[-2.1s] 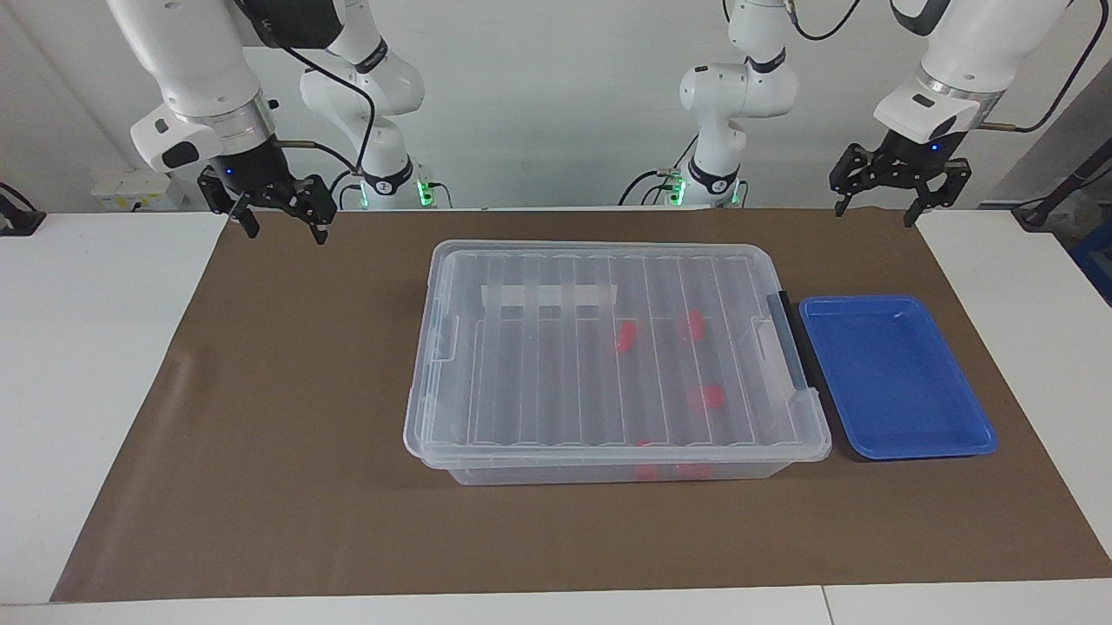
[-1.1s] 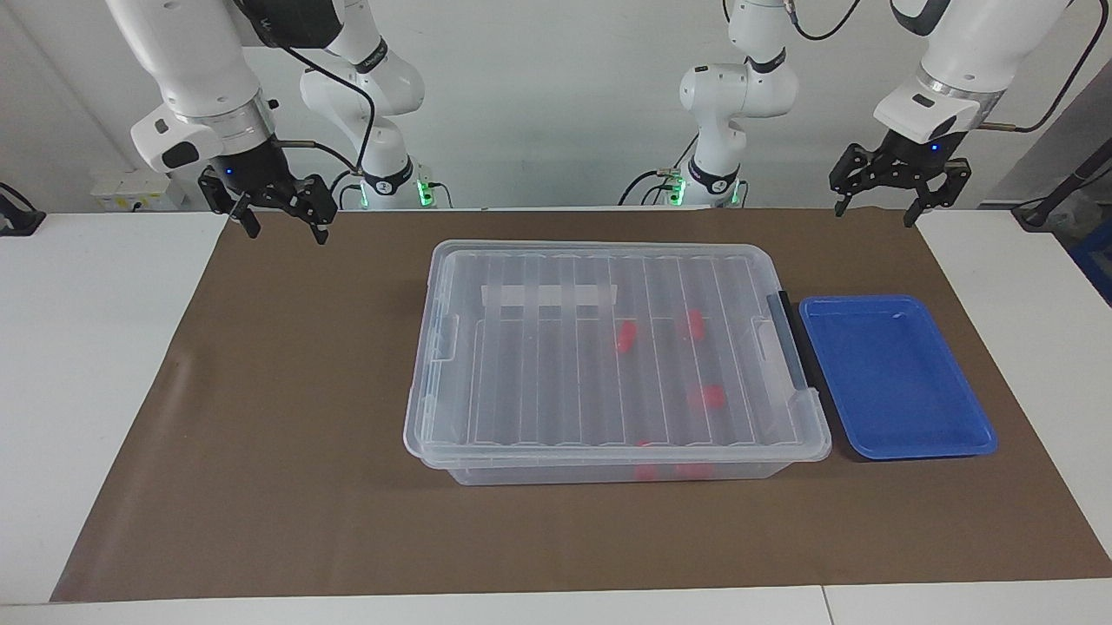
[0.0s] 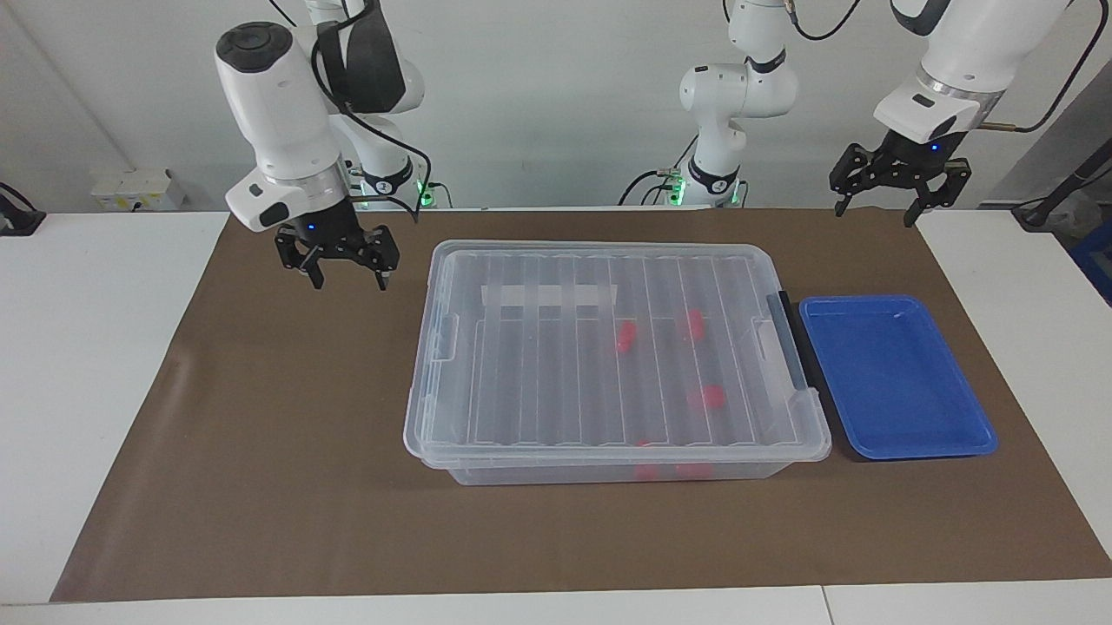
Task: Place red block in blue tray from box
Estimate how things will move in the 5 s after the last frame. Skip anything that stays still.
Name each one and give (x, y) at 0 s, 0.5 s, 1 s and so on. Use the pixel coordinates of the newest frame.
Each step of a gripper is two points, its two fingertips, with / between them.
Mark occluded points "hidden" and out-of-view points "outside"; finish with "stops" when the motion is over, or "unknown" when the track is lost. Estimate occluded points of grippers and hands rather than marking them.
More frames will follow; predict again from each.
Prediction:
clear plastic lid: (610, 347) (610, 347) (610, 347) (606, 347) (586, 349) (561, 350) (526, 350) (487, 350) (472, 347) (465, 347) (462, 347)
robot's left gripper: (843, 212)/(907, 221) (843, 212)/(907, 221) (841, 211)/(905, 220) (837, 211)/(901, 221) (812, 221)/(873, 220) (771, 235)/(827, 228) (745, 258)/(798, 250) (725, 275)/(770, 260) (698, 332)/(741, 315) (694, 360)/(735, 343) (693, 386)/(733, 368)
robot's right gripper: (357, 297)/(415, 297) (375, 318)/(432, 317) (379, 323)/(435, 322) (373, 325)/(428, 324) (343, 332)/(399, 329) (322, 336)/(378, 332) (291, 339)/(349, 334) (250, 340)/(309, 332) (237, 338)/(295, 328) stops

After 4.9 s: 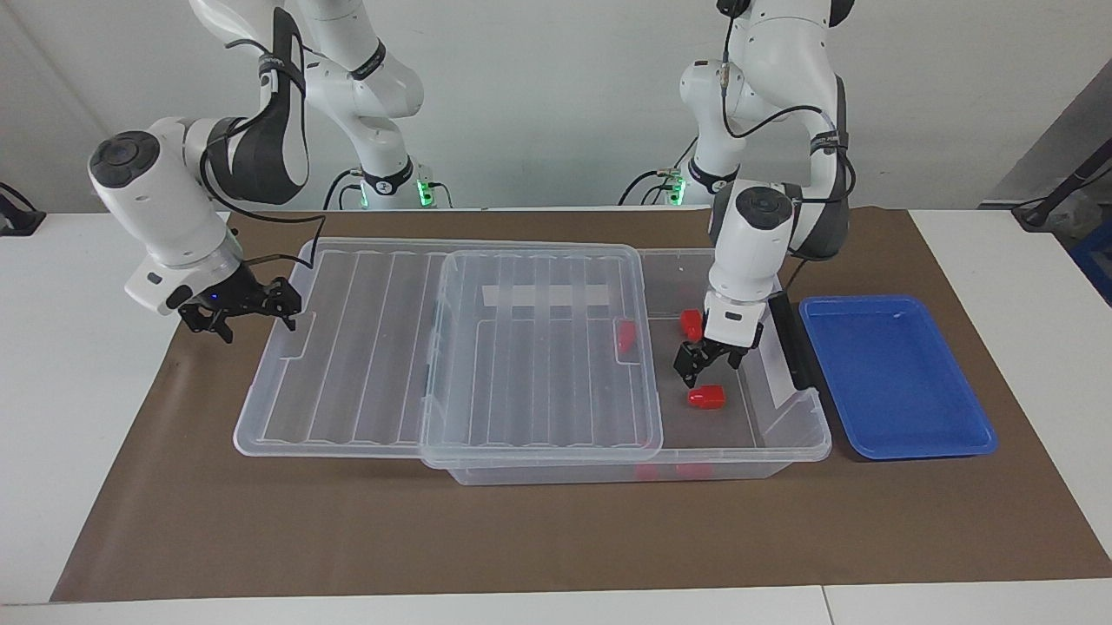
red block: (705, 398) (705, 398) (705, 398) (705, 398) (707, 396) (715, 393) (726, 384) (742, 342) (795, 309) (899, 308) (922, 321)
robot's left gripper: (692, 384)/(732, 367) (698, 406)/(726, 378) (708, 413)/(720, 378) (705, 412)/(716, 378) (705, 412)/(715, 381) (712, 406)/(717, 393) (729, 396)/(735, 382) (740, 350)/(747, 335) (785, 315)/(800, 303) (890, 304)/(910, 300) (907, 321)/(928, 320)
robot's right gripper: (232, 337)/(290, 326) (230, 336)/(288, 325) (242, 296)/(302, 289) (261, 251)/(324, 251) (256, 220)/(321, 222) (261, 216)/(325, 219) (254, 217)/(319, 220) (249, 219)/(313, 223) (249, 219)/(313, 223) (248, 221)/(313, 225) (243, 260)/(284, 264)

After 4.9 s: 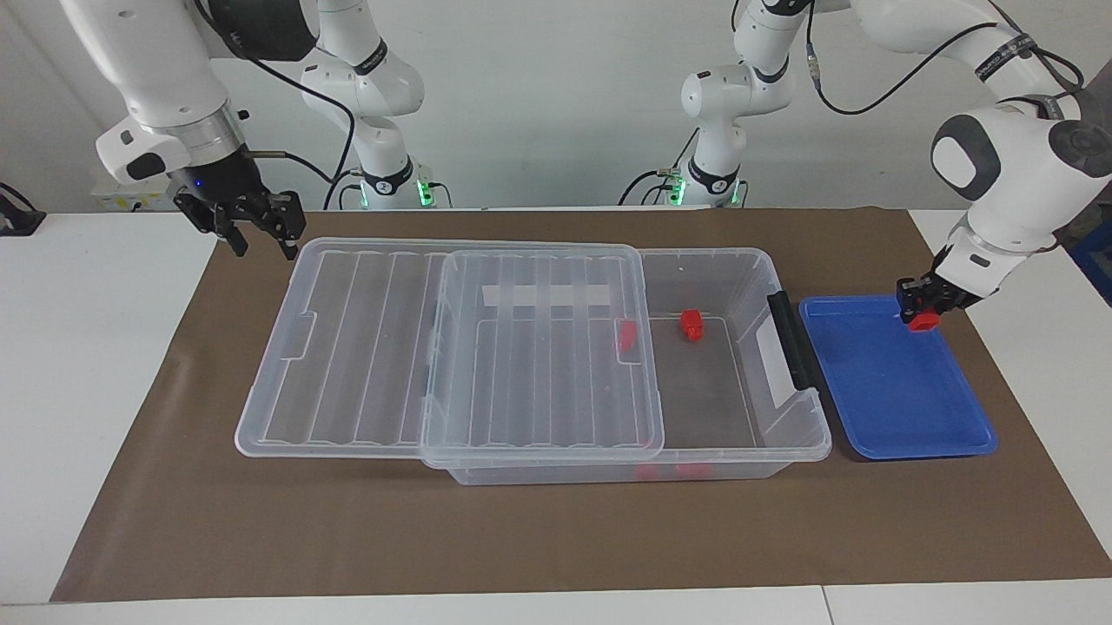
clear plastic lid: (462, 347) (462, 347) (464, 347) (463, 347) (462, 347) (467, 347) (494, 347) (543, 347) (575, 347) (598, 347) (606, 347)
red block: (923, 319) (917, 334) (905, 351) (891, 358) (891, 357) (894, 361) (876, 372) stops
robot's left gripper: (909, 318)/(930, 317) (905, 335)/(925, 334) (895, 353)/(913, 350) (882, 369)/(892, 360) (896, 367)/(899, 355) (905, 370)/(899, 356) (879, 389)/(866, 376) (894, 386)/(880, 373) (889, 387)/(879, 374) (888, 389)/(878, 376) (894, 395)/(875, 366)
robot's right gripper: (243, 249)/(293, 253) (248, 313)/(249, 313) (260, 365)/(261, 365) (253, 363)/(254, 363) (249, 374)/(249, 374) (255, 376)/(256, 376) (287, 368)/(288, 368) (335, 361)/(335, 361) (377, 355)/(378, 355) (402, 350)/(402, 350) (409, 348)/(409, 348)

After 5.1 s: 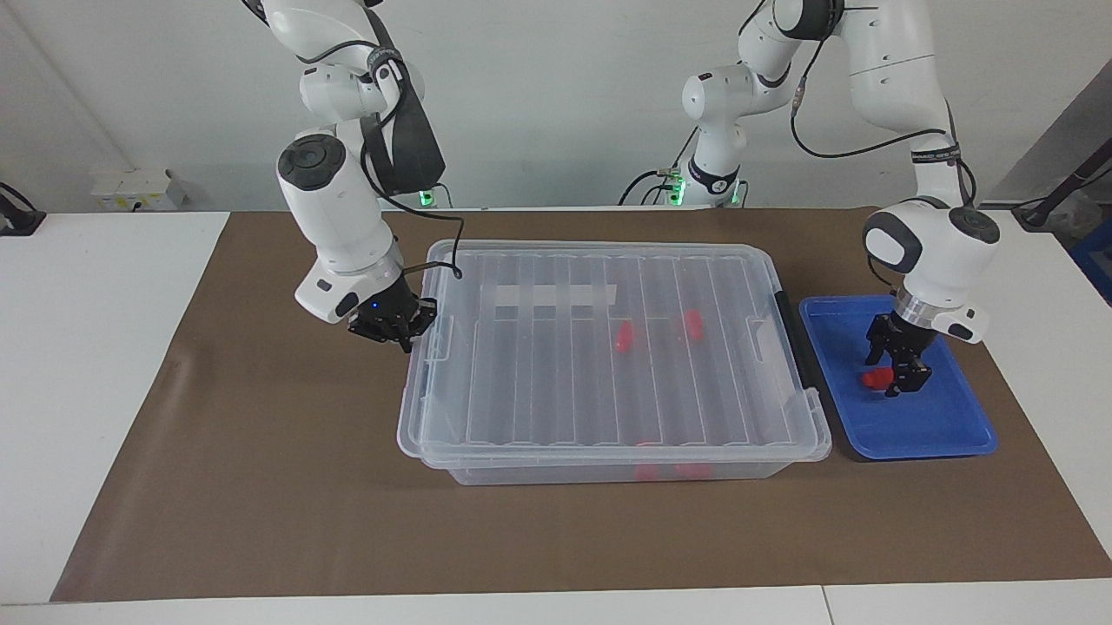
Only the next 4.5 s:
robot's left gripper: (896, 396)/(874, 363) (915, 379)/(891, 341) (943, 330)/(932, 289) (912, 258)/(949, 239) (853, 256)/(904, 249) (818, 231)/(874, 230) (810, 227)/(866, 227) stops
robot's right gripper: (410, 348)/(410, 348) (410, 345)/(411, 345) (378, 334)/(379, 334) (335, 314)/(335, 314) (296, 289)/(321, 289) (245, 245)/(310, 250) (238, 221)/(303, 227) (242, 221)/(308, 227) stops

